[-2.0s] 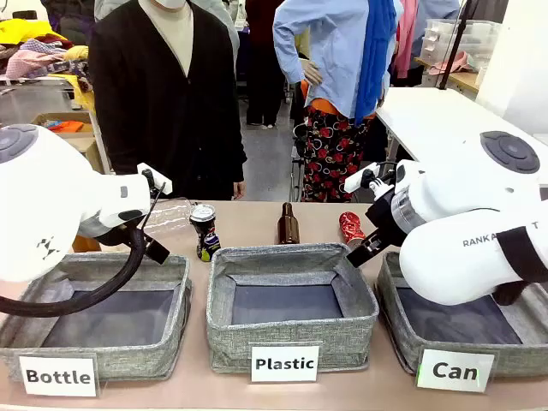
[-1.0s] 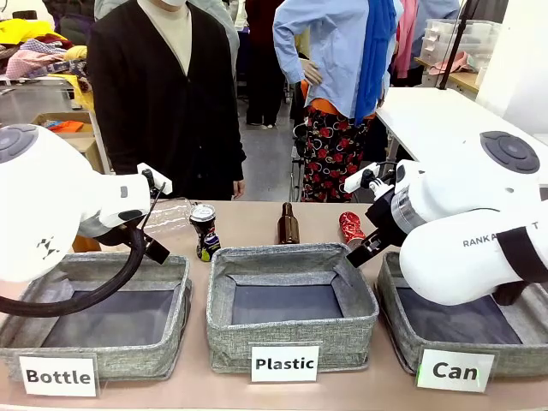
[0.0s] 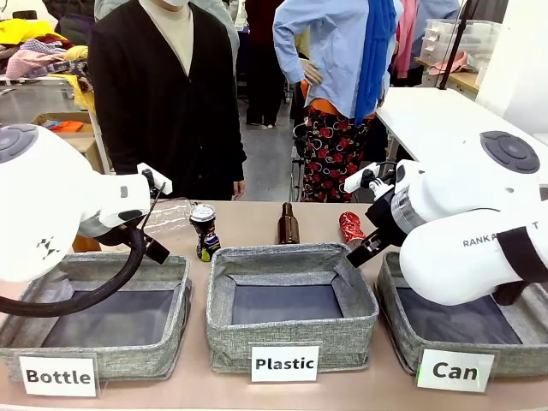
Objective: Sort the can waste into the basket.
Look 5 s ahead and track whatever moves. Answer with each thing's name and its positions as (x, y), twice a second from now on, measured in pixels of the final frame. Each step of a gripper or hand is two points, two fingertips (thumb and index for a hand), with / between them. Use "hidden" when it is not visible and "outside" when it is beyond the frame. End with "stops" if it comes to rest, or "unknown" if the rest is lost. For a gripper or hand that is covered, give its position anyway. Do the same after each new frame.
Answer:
brown glass bottle: (79, 223) (79, 223) (79, 223) (79, 223) (79, 223) (79, 223) (79, 223) (79, 223) (79, 217) (94, 231) (117, 289)
left gripper: (164, 261)/(166, 256) (172, 236)/(174, 231) (137, 203)/(139, 198) outside outside outside outside outside outside outside outside
right gripper: (349, 259)/(354, 265) (356, 234)/(360, 240) (420, 198)/(424, 209) (514, 195)/(516, 224) (524, 204)/(524, 237) (523, 204)/(524, 238) (494, 197)/(505, 223) (384, 180)/(425, 182) (380, 181)/(423, 182) (359, 193)/(401, 195) (339, 209)/(378, 211)
hand on the left: outside outside outside outside outside outside (144, 150)/(140, 161) (91, 206)/(56, 219) (99, 221)/(66, 233) (111, 228)/(75, 244) (124, 271)/(95, 293)

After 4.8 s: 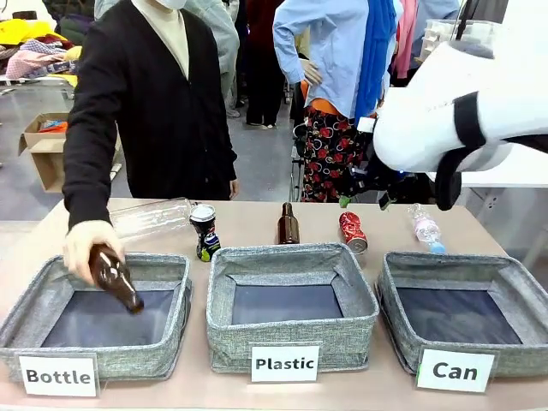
brown glass bottle: (114, 277) (122, 308) stops
crushed red can: (353, 232) (353, 232) (353, 232) (353, 232) (353, 232) (355, 229) (364, 216) (384, 193) (465, 246) (488, 269) (479, 281)
small plastic bottle with blue cap: (426, 229) (426, 229) (426, 229) (426, 229) (426, 229) (426, 229) (426, 229) (426, 229) (426, 229) (423, 229) (397, 216)
right gripper: (342, 204)/(382, 206) (336, 216)/(373, 218) (336, 222)/(371, 223) (337, 228)/(368, 228) (339, 234)/(365, 231) (343, 233)/(363, 229) (351, 218)/(369, 213) (368, 198)/(382, 188) (452, 253)/(463, 241) (475, 277)/(486, 265) (471, 277)/(481, 265)
hand on the left: (122, 259)/(91, 280) (127, 289)/(100, 313) outside outside outside outside outside outside outside outside outside
hand on the right: (231, 194)/(235, 198) (230, 190)/(231, 193) (230, 193)/(232, 196) (230, 195)/(233, 199) (232, 197)/(235, 201) (235, 198)/(238, 202) (238, 199)/(242, 202) (247, 199)/(253, 203) (332, 193)/(342, 195) (387, 205)/(402, 203) (377, 212)/(396, 202)

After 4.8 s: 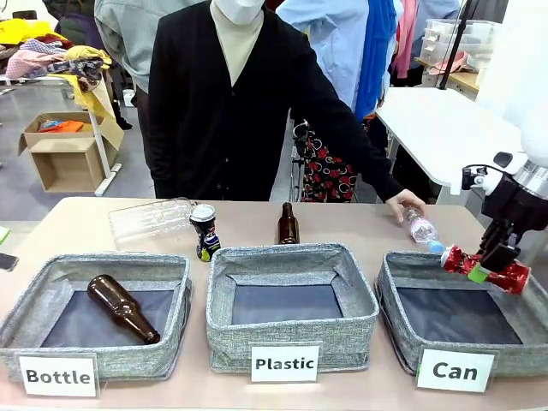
crushed red can: (485, 270) (468, 298) (458, 315) stops
small plastic bottle with blue cap: (421, 229) (360, 197) (310, 201) (289, 253) (284, 279) (265, 284) (253, 292) stops
left gripper: (15, 264)/(8, 232) (15, 264)/(8, 232) (15, 264)/(8, 232) (15, 264)/(8, 232) (15, 264)/(8, 232) (15, 264)/(8, 232) (21, 259)/(16, 230) (62, 241)/(60, 219) (125, 216)/(123, 203) (137, 206)/(134, 193) (142, 203)/(134, 185)
right gripper: (474, 279)/(484, 266) (467, 273)/(476, 263) (455, 242)/(463, 246) (441, 193)/(447, 221) (436, 183)/(443, 216) stops
hand on the right: (400, 221)/(419, 214) (343, 198)/(361, 184) (296, 195)/(314, 185) (281, 214)/(285, 226) (291, 191)/(280, 207) outside outside outside outside outside (245, 199)/(247, 204)

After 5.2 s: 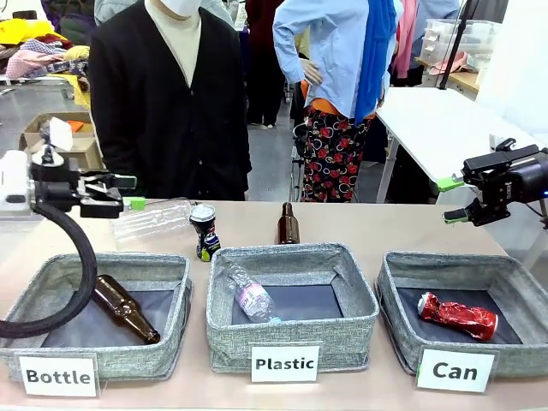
large clear plastic bottle: (153, 220) (153, 220) (153, 220) (184, 201) (214, 182) (242, 207) (268, 261) (283, 294) stops
left gripper: (145, 204)/(135, 182) (162, 225)/(153, 199) (74, 177)/(72, 156) outside outside outside outside outside outside (142, 216)/(134, 187) (148, 221)/(140, 192)
hand on the left: outside (168, 198)/(163, 205) (167, 171)/(167, 182) (187, 166)/(193, 175) (206, 161)/(220, 169) (215, 158)/(229, 165) (216, 156)/(228, 163) (214, 157)/(223, 164) (207, 162)/(212, 170) (200, 167)/(200, 175) (199, 171)/(197, 179)
hand on the right: (245, 199)/(247, 204) (248, 200)/(251, 205) (248, 199)/(252, 204) (248, 199)/(251, 204) (247, 199)/(250, 204) outside outside outside outside (243, 197)/(245, 202) (253, 198)/(257, 200)

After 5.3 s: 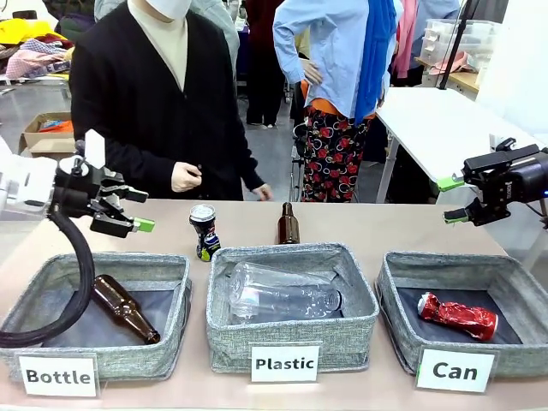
brown glass bottle: (289, 228) (289, 228) (254, 211) (202, 190) (144, 198) (94, 251) (80, 330) (91, 325) (96, 324) stops
left gripper: (153, 227)/(146, 198) (170, 233)/(166, 204) (173, 232)/(171, 207) (139, 216)/(141, 192) (94, 199)/(100, 174) outside outside outside (29, 214)/(41, 186) (69, 222)/(78, 195) (136, 236)/(138, 210)
hand on the left: (200, 173)/(198, 181) (202, 172)/(199, 179) (205, 174)/(204, 189) (189, 177)/(188, 201) (121, 189)/(126, 214) (63, 234)/(82, 254) (63, 304)/(86, 317) (168, 210)/(174, 221) (208, 172)/(208, 182) (208, 174)/(209, 183) (212, 178)/(213, 188)
hand on the right: (262, 199)/(270, 198) (273, 211)/(292, 213) (252, 194)/(265, 201) (223, 170)/(227, 182) (227, 179)/(228, 190) (241, 199)/(246, 202) (237, 198)/(241, 201) stops

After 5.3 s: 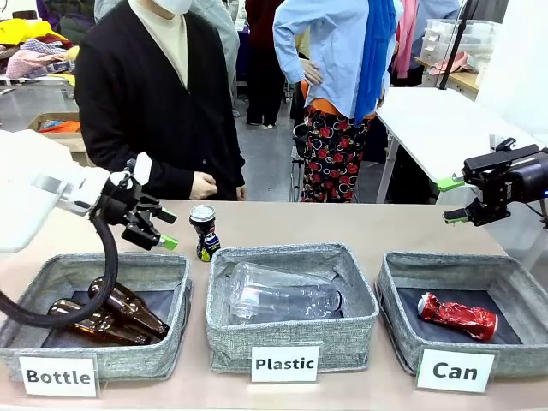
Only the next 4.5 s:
crushed black can: (205, 233) (205, 233) (205, 233) (205, 233) (205, 233) (205, 232) (189, 233) (149, 237) (109, 240) (112, 238)
left gripper: (176, 245)/(175, 219) (189, 235)/(187, 215) (198, 237)/(195, 217) (207, 238)/(202, 216) (214, 238)/(207, 217) (217, 234)/(210, 219) (204, 234)/(197, 222) (168, 241)/(161, 225) (133, 247)/(125, 229) (136, 245)/(128, 227)

